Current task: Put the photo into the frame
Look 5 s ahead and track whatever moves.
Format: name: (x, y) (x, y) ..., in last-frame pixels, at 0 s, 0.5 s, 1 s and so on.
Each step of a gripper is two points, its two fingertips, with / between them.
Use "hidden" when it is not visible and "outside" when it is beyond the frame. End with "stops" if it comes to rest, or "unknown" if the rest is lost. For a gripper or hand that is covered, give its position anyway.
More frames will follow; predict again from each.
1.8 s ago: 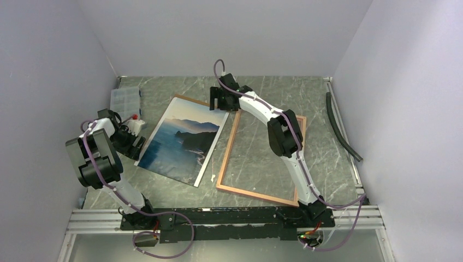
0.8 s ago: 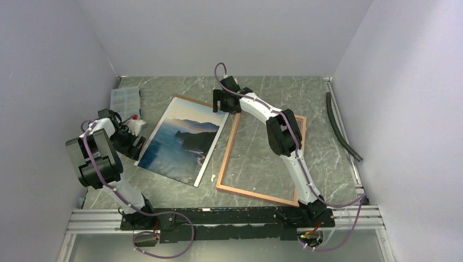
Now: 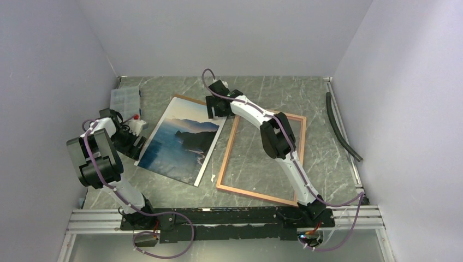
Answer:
coastal landscape photo: (184, 140) (182, 138) (181, 137) (181, 137) (181, 137) (180, 137) (176, 138) stops
robot's left gripper: (126, 152)/(139, 159) (127, 153)/(139, 159) (127, 153)/(139, 159) (127, 152)/(138, 158) (124, 130)/(137, 136) (128, 127)/(141, 132) (133, 127)/(144, 132) stops
robot's right gripper: (212, 118)/(228, 116) (207, 119)/(223, 116) (207, 113)/(220, 117) (202, 115)/(214, 119) (210, 108)/(223, 113) (207, 111)/(219, 115) (195, 115)/(208, 121) (192, 121)/(205, 127) (197, 125)/(211, 130) (197, 124)/(210, 129) (201, 125)/(215, 130)

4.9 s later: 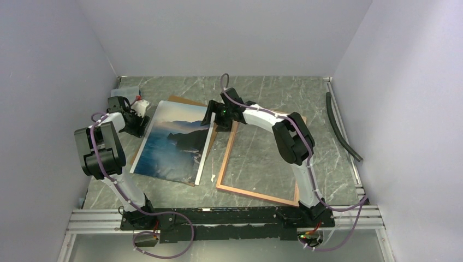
coastal landscape photo: (175, 141) (174, 141) (172, 141) (169, 139) (170, 139) (171, 140) (169, 141) (164, 142) (158, 143) stops
robot's left gripper: (132, 129)/(143, 135) (134, 130)/(143, 134) (139, 132)/(144, 135) (141, 133)/(144, 135) (145, 139)/(148, 140) (157, 147)/(159, 148) (155, 148)/(158, 149) (153, 148)/(155, 148) (148, 148)/(150, 147) (138, 154)/(140, 153) (138, 154)/(141, 153)
robot's right gripper: (202, 125)/(215, 130) (200, 128)/(214, 132) (193, 127)/(208, 133) (189, 125)/(202, 133) (185, 125)/(196, 135) (179, 123)/(187, 136) (180, 125)/(184, 139) (171, 133)/(179, 146) (160, 128)/(167, 141) (164, 137)/(173, 149) (167, 140)/(179, 150)

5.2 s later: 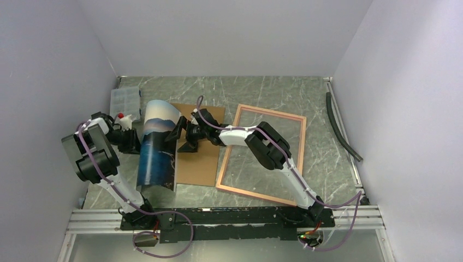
coastal landscape photo: (158, 144) (158, 144) (162, 145) (159, 151) (154, 157) (154, 157) (154, 157) (151, 156) (145, 155) stops
brown backing board: (184, 144) (184, 144) (184, 144) (184, 144) (184, 144) (184, 144) (183, 144) (180, 143) (174, 142) stops
robot's left gripper: (141, 153)/(144, 152) (148, 146)/(150, 145) (156, 141)/(157, 141) (160, 139)/(161, 139) (131, 135)/(139, 135) (112, 154)/(122, 156) (119, 174)/(128, 182) (115, 175)/(122, 189) (113, 174)/(122, 189) (103, 177)/(117, 192) (108, 179)/(122, 194)
robot's right gripper: (166, 141)/(177, 151) (163, 142)/(173, 153) (170, 140)/(178, 152) (172, 137)/(180, 150) (170, 137)/(179, 149) (174, 142)/(189, 151) (178, 149)/(194, 156) (171, 148)/(186, 156) (165, 144)/(180, 154) stops

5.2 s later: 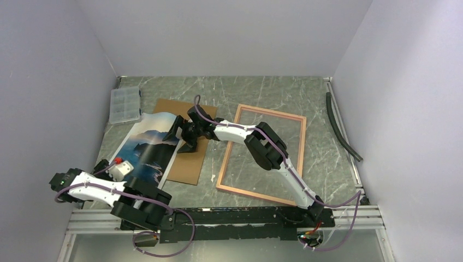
coastal landscape photo: (145, 153) (145, 153) (144, 152) (143, 151) (143, 151) (142, 151) (142, 150) (141, 149) (139, 147) (136, 141) (132, 134)
robot's left gripper: (106, 177)/(121, 192) (103, 172)/(118, 187) (108, 176)/(123, 192) (111, 124)/(128, 141) (134, 122)/(149, 137) (138, 145)/(148, 164) (107, 165)/(121, 182) (110, 175)/(123, 193) (105, 178)/(117, 196) (105, 167)/(118, 183) (102, 157)/(115, 170)
robot's right gripper: (164, 140)/(178, 151) (165, 136)/(178, 148) (164, 133)/(176, 145) (163, 132)/(176, 145) (163, 132)/(175, 144) (163, 130)/(175, 143) (160, 122)/(170, 135) (160, 118)/(169, 132) (162, 115)/(170, 130) (163, 113)/(171, 128) (165, 113)/(172, 127)

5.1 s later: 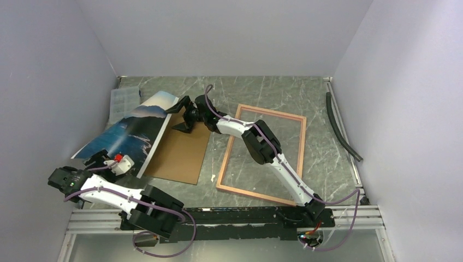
coastal landscape photo: (131, 132) (125, 130) (129, 134) (134, 137) (143, 136) (151, 135) (161, 131) (192, 114) (253, 87) (290, 96) (275, 138)
robot's left gripper: (101, 154)/(113, 167) (101, 152)/(109, 160) (104, 154)/(109, 159) (109, 158)/(110, 159) (121, 159)/(122, 160) (125, 157)/(136, 170) (122, 151)/(137, 168) (135, 117)/(150, 130) (145, 113)/(159, 117) (148, 118)/(161, 123) (150, 125)/(162, 130)
robot's right gripper: (166, 112)/(173, 127) (170, 113)/(178, 128) (164, 121)/(172, 135) (163, 116)/(170, 130) (161, 120)/(171, 134) (167, 126)/(170, 129) (177, 130)/(177, 130) (204, 100)/(204, 100) (265, 73)/(265, 73) (263, 90)/(263, 90) (248, 127)/(248, 127)

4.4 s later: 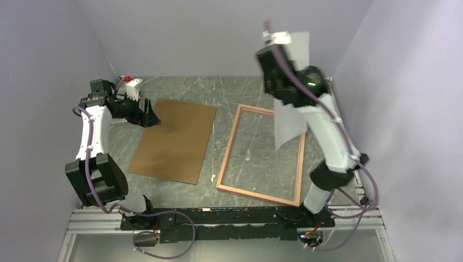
coastal landscape photo: (292, 90) (277, 133) (267, 147) (258, 153) (266, 155) (267, 157) (267, 157) (266, 155) stops
robot's left gripper: (148, 117)/(161, 122) (149, 124)/(162, 129) (149, 126)/(162, 133) (150, 127)/(162, 134) (151, 128)/(163, 135) (152, 130)/(164, 137) (152, 130)/(164, 137) (151, 130)/(163, 137) (151, 130)/(163, 137) (140, 121)/(154, 128) (136, 124)/(151, 131)
robot's right gripper: (273, 82)/(274, 82) (248, 126)/(248, 126) (236, 124)/(236, 124) (241, 129)/(241, 129) (254, 126)/(254, 126) (256, 128)/(256, 128) (256, 131)/(256, 131) (244, 128)/(255, 132) (239, 129)/(254, 133) (250, 102)/(258, 105) (253, 114)/(257, 116)

